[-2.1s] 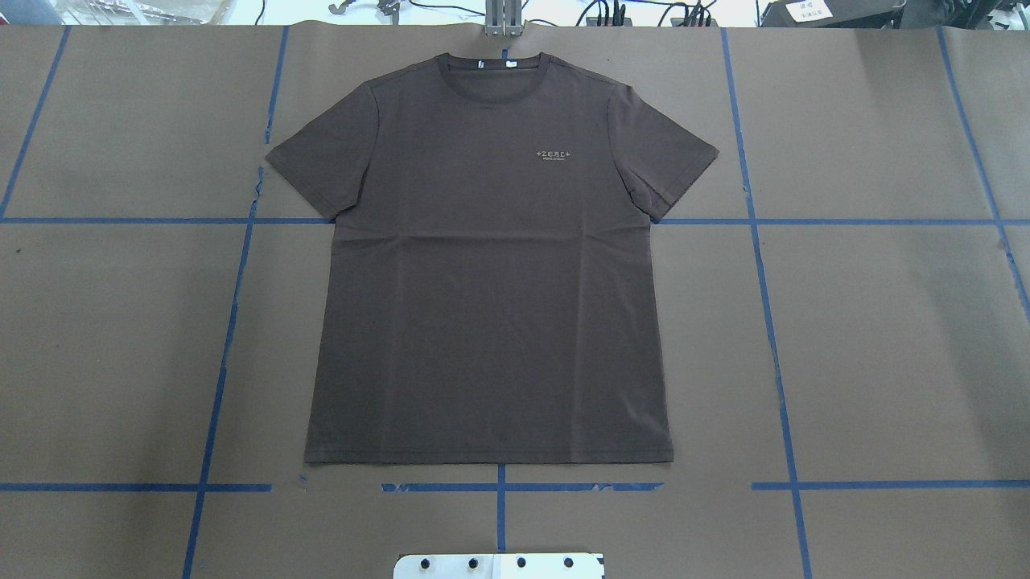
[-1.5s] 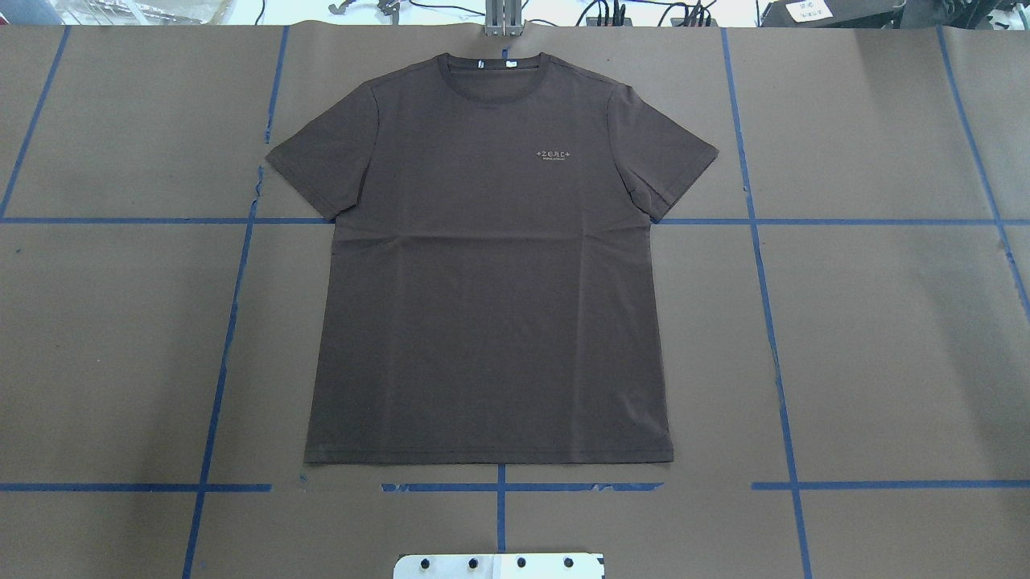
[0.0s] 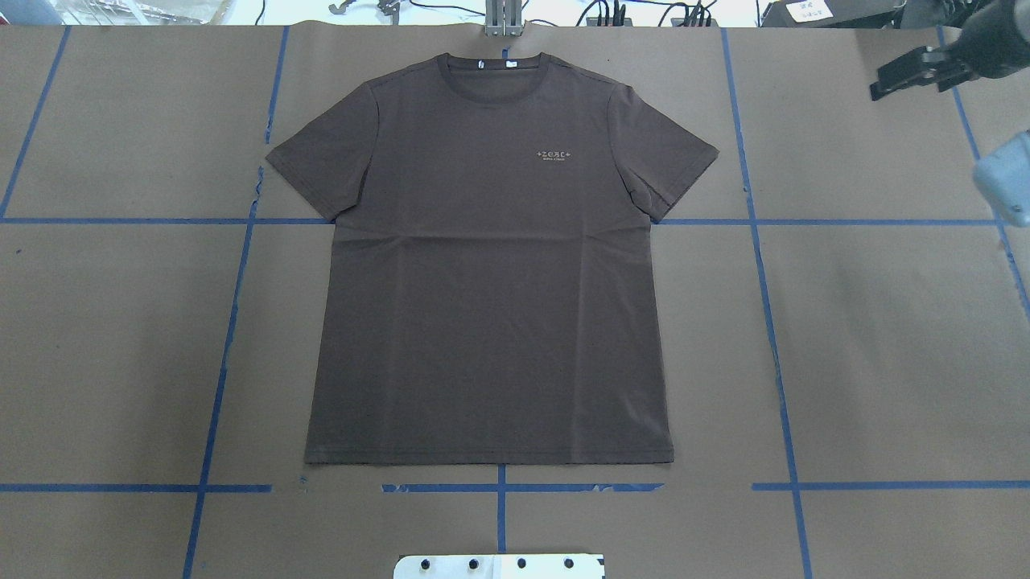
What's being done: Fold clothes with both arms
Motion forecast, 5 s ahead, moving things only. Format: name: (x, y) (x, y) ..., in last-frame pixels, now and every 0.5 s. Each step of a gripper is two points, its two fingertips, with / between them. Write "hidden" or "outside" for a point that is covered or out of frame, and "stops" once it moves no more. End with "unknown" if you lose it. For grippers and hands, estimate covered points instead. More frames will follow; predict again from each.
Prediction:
robot's right gripper: (875, 95)/(937, 86) (733, 91)/(779, 92) (695, 129)/(730, 129) (692, 148)/(723, 148) (695, 152)/(726, 152) (704, 153)/(715, 153) (687, 138)/(687, 138) (616, 140)/(616, 140) (587, 152)/(587, 152) (580, 148)/(580, 148) (574, 141)/(574, 141)

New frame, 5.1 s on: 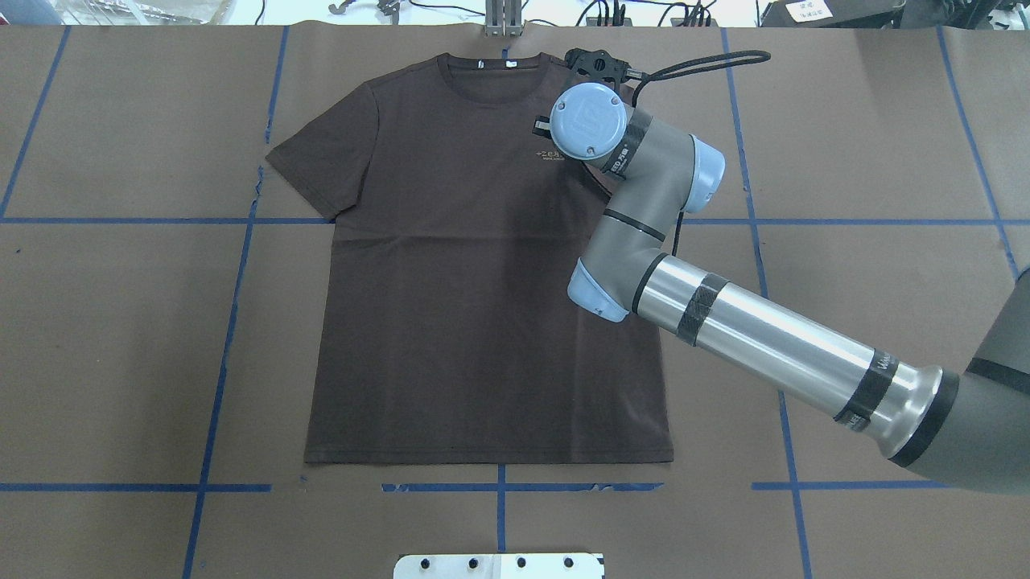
robot's left gripper: outside outside outside (82, 84)/(127, 92) (203, 99)/(232, 99) (250, 128)/(277, 125) (263, 146)/(288, 144) (273, 151)/(296, 149) (283, 149)/(293, 148) (316, 128)/(317, 128) (379, 129)/(380, 129)
robot's right gripper: (573, 140)/(574, 140) (565, 121)/(588, 125) (630, 46)/(691, 47) (784, 32)/(846, 25) (814, 41)/(875, 34) stops

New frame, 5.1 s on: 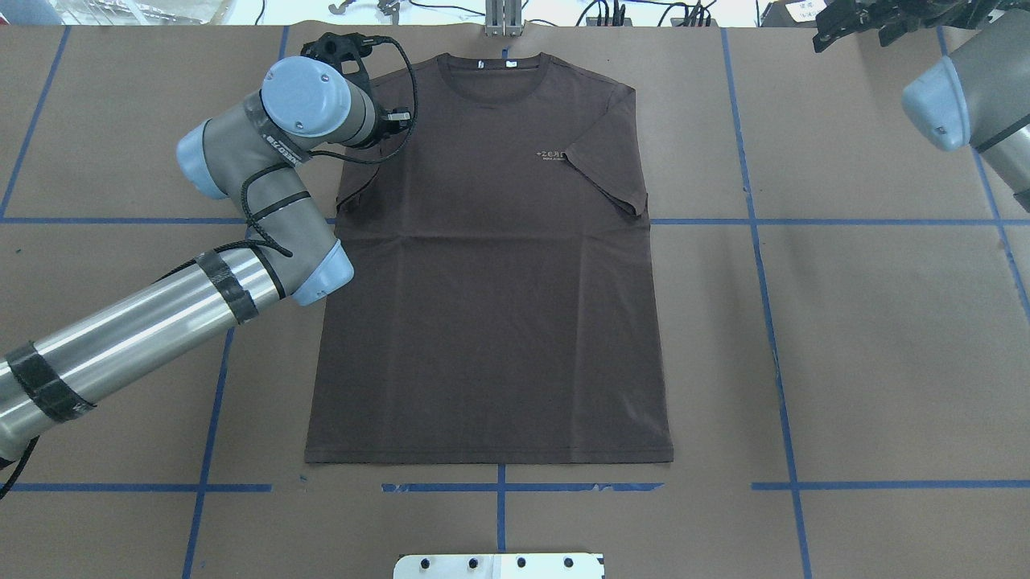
robot's left gripper: (383, 130)/(384, 130) (380, 134)/(402, 131) (350, 147)/(405, 148) (312, 235)/(369, 236) (300, 372)/(356, 364) (298, 438)/(337, 430) (299, 449)/(331, 442) stops
robot's right gripper: (817, 47)/(878, 41) (814, 49)/(875, 43) (754, 82)/(817, 86) (689, 234)/(753, 247) (645, 378)/(710, 397) (638, 393)/(703, 412) stops

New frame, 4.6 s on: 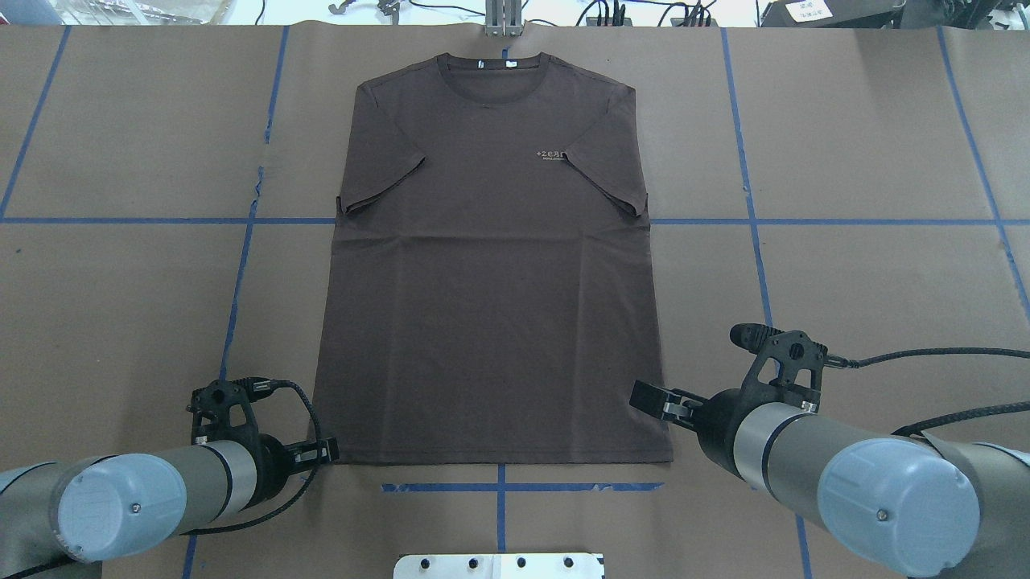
robot's left gripper: (304, 452)/(335, 446) (303, 453)/(333, 447) (306, 453)/(333, 447) (322, 449)/(323, 449) (335, 447)/(335, 447) (339, 438)/(340, 438) (341, 427)/(341, 427) stops
robot's right gripper: (641, 390)/(705, 409) (642, 390)/(706, 408) (642, 390)/(706, 408) (642, 390)/(707, 409) (646, 394)/(701, 412) (654, 415)/(696, 426) (651, 432)/(688, 441) (652, 442)/(685, 449) (648, 445)/(680, 452) (660, 448)/(667, 450) (663, 444)/(664, 444)

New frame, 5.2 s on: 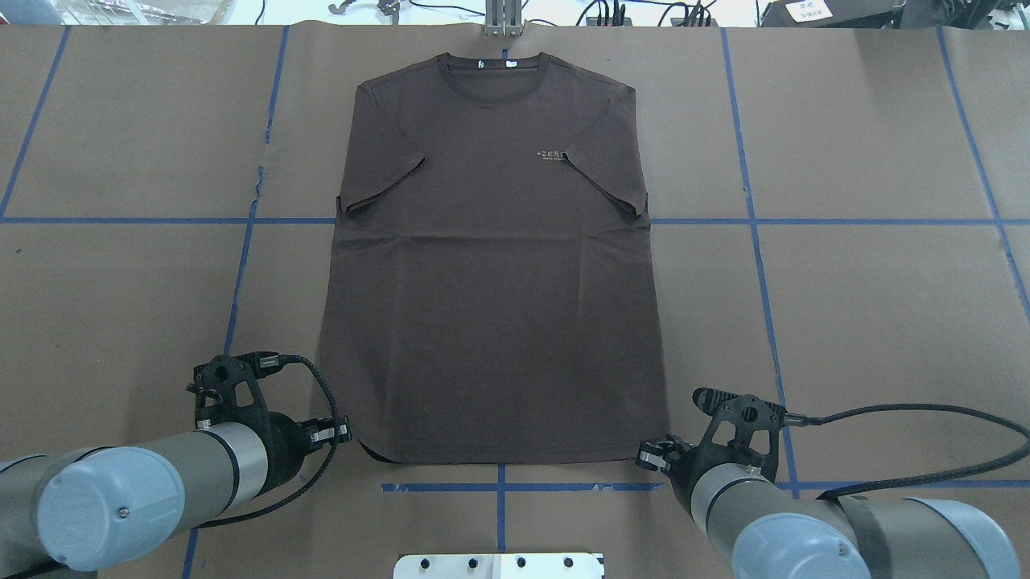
dark brown T-shirt: (492, 269) (506, 333) (510, 333) (513, 284) (508, 265) (504, 257) stops
robot's left gripper: (339, 423)/(340, 423) (302, 464)/(303, 464) (304, 454)/(305, 454) (334, 277)/(334, 277) (337, 177)/(338, 177) (356, 159)/(356, 159) (363, 162)/(363, 162) (363, 164)/(364, 164) (344, 165)/(373, 166) (302, 223)/(356, 227) (322, 295)/(348, 294)
robot's right gripper: (669, 442)/(670, 443) (717, 481)/(718, 481) (719, 446)/(720, 446) (709, 303)/(710, 303) (693, 208)/(694, 208) (664, 187)/(664, 187) (667, 193)/(668, 193) (672, 192)/(673, 192) (659, 179)/(686, 183) (663, 164)/(721, 168) (664, 168)/(721, 171)

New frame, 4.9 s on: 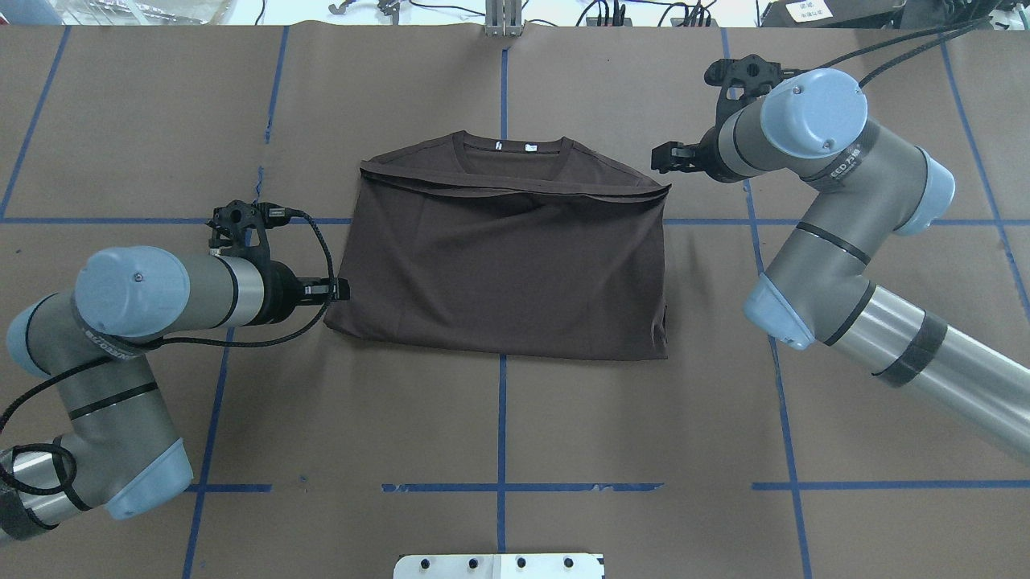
dark brown T-shirt: (502, 253) (502, 253) (502, 252) (501, 252) (498, 250) (451, 228) (428, 202) stops
robot's left gripper: (318, 290)/(349, 288) (321, 306)/(337, 304) (322, 317)/(338, 316) (330, 327)/(341, 326) (321, 308)/(322, 308) (269, 174)/(270, 174) (306, 76)/(307, 76) (279, 67)/(307, 72) (256, 74)/(310, 85) stops
robot's right gripper: (664, 168)/(721, 171) (665, 168)/(722, 171) (667, 169)/(724, 172) (669, 170)/(726, 173) (669, 169)/(726, 172) (670, 166)/(727, 170) (669, 163)/(726, 167) (602, 154)/(655, 164) (536, 175)/(565, 182) (532, 197)/(560, 202) (536, 206)/(564, 211)

